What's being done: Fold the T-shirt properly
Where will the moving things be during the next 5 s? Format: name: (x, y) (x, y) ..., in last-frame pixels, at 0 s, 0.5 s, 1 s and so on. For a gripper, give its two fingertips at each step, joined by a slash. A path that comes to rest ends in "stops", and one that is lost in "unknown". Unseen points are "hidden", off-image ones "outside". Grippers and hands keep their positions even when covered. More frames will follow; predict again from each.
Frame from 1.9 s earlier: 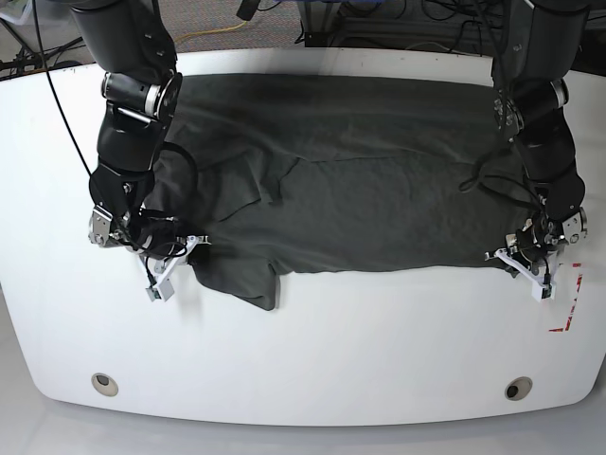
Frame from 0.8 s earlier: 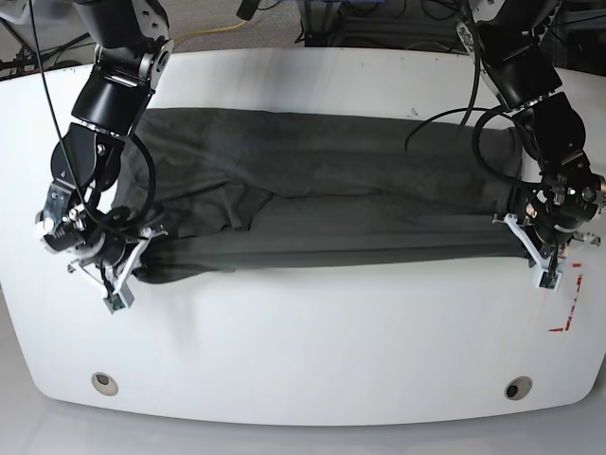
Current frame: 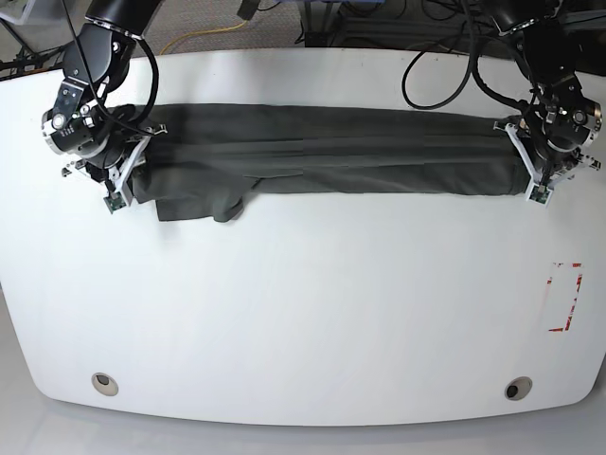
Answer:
robot's left gripper: (544, 176)/(525, 168) (574, 184)/(531, 169) (566, 181)/(523, 167) (564, 178)/(521, 164) (562, 176)/(519, 162) (553, 180)/(511, 164) (553, 180)/(511, 164) (550, 174)/(508, 158) (545, 162)/(505, 147) (553, 164)/(513, 148) (545, 180)/(505, 166)
robot's right gripper: (141, 168)/(127, 173) (141, 181)/(100, 187) (171, 218)/(140, 217) (201, 220)/(172, 221) (192, 222)/(161, 224) (188, 218)/(158, 220) (206, 212)/(176, 214) (192, 222)/(190, 222) (178, 190)/(176, 190) (157, 161)/(147, 163) (168, 162)/(146, 169)

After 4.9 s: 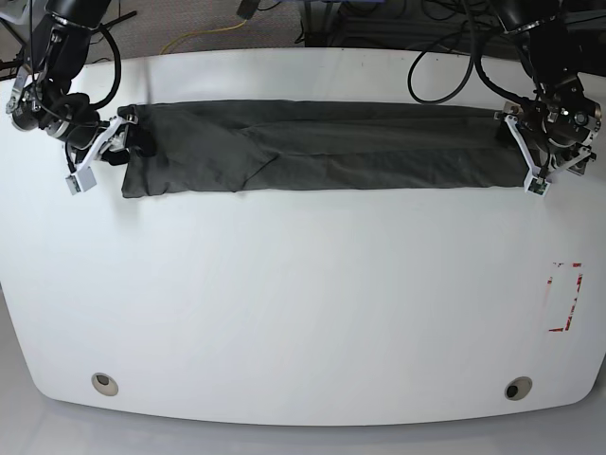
dark grey T-shirt: (324, 145) (327, 145) (329, 145) (331, 146) (327, 150) (320, 152) (299, 151) (279, 150) (264, 150) stops
robot's left gripper: (548, 171)/(508, 155) (582, 178)/(542, 173) (576, 154)/(538, 156) (551, 151)/(517, 155) (508, 159)/(505, 159) (476, 182)/(472, 179) (380, 173)/(376, 170) (340, 170)/(334, 164) (292, 189)/(270, 150) (395, 192)/(367, 160) (422, 166)/(399, 148)
robot's right gripper: (153, 155)/(130, 161) (209, 143)/(186, 151) (204, 144)/(178, 151) (204, 144)/(179, 151) (205, 146)/(179, 153) (204, 148)/(179, 156) (204, 151)/(179, 159) (204, 157)/(178, 165) (204, 157)/(178, 165) (192, 188)/(168, 194) (124, 172)/(98, 163)

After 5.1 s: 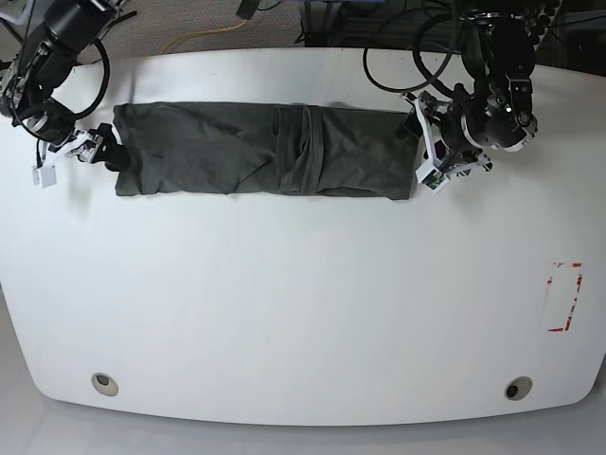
dark grey T-shirt: (262, 150) (266, 149) (269, 150) (292, 168) (325, 175) (335, 172) stops
robot's left gripper: (422, 162)/(400, 144) (421, 161)/(399, 144) (420, 161)/(398, 144) (404, 165)/(382, 150) (400, 165)/(379, 150) (403, 167)/(381, 152) (503, 182)/(478, 172) (545, 166)/(520, 155) (493, 164)/(470, 148) (403, 167)/(383, 143) (359, 157)/(340, 133)
robot's right gripper: (122, 170)/(96, 160) (153, 161)/(126, 153) (166, 154)/(160, 152) (215, 190)/(212, 191) (319, 183)/(315, 185) (352, 170)/(320, 194) (369, 158)/(341, 185) (375, 168)/(348, 191) (414, 207)/(387, 226) (304, 244)/(279, 259) (271, 243)/(259, 248)

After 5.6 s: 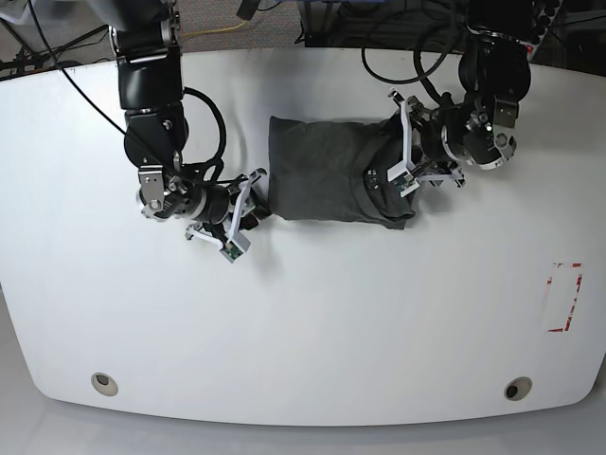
dark grey T-shirt: (342, 172) (344, 175) (347, 179) (347, 180) (345, 180) (347, 180) (376, 184) (383, 185) (383, 185) (393, 189) (459, 202)
robot's left gripper: (400, 172)/(382, 150) (432, 222)/(412, 198) (445, 160)/(426, 137) (430, 147)/(410, 124) (415, 172)/(395, 152) (422, 201)/(401, 184) (465, 241)/(444, 221) (432, 229)/(410, 205) (402, 213)/(358, 204) (394, 190)/(350, 178) (459, 200)/(418, 185)
robot's right gripper: (265, 214)/(253, 221) (263, 172)/(251, 182) (256, 219)/(245, 229) (283, 240)/(271, 251) (274, 212)/(262, 222) (265, 172)/(254, 182) (324, 130)/(314, 142) (306, 149)/(295, 161) (253, 176)/(242, 185) (251, 188)/(240, 196) (246, 191)/(235, 199)

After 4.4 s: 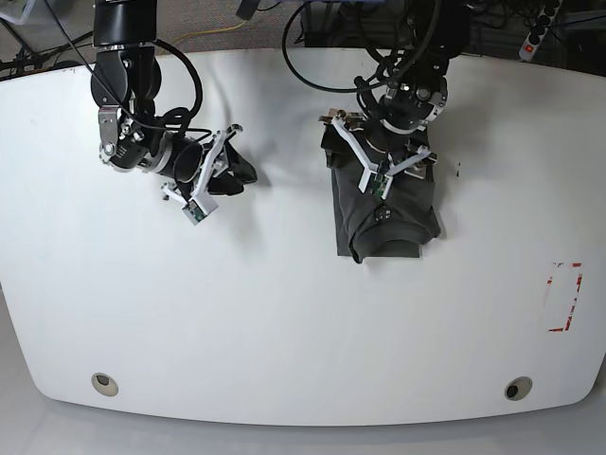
dark grey T-shirt: (383, 185) (437, 204) (551, 197) (578, 182) (604, 167) stops
robot's left gripper: (385, 191)/(340, 178) (443, 199)/(401, 187) (557, 184)/(520, 170) outside/(602, 141) (589, 202)/(550, 187) (494, 229)/(448, 220) (468, 123)/(419, 117) (460, 22)/(412, 15) outside outside outside
robot's right gripper: (251, 185)/(240, 193) (246, 191)/(234, 199) (243, 196)/(232, 206) (246, 197)/(234, 207) (233, 207)/(220, 218) (190, 231)/(176, 237) (170, 136)/(156, 140) (180, 44)/(166, 46) outside outside (232, 3)/(221, 3)

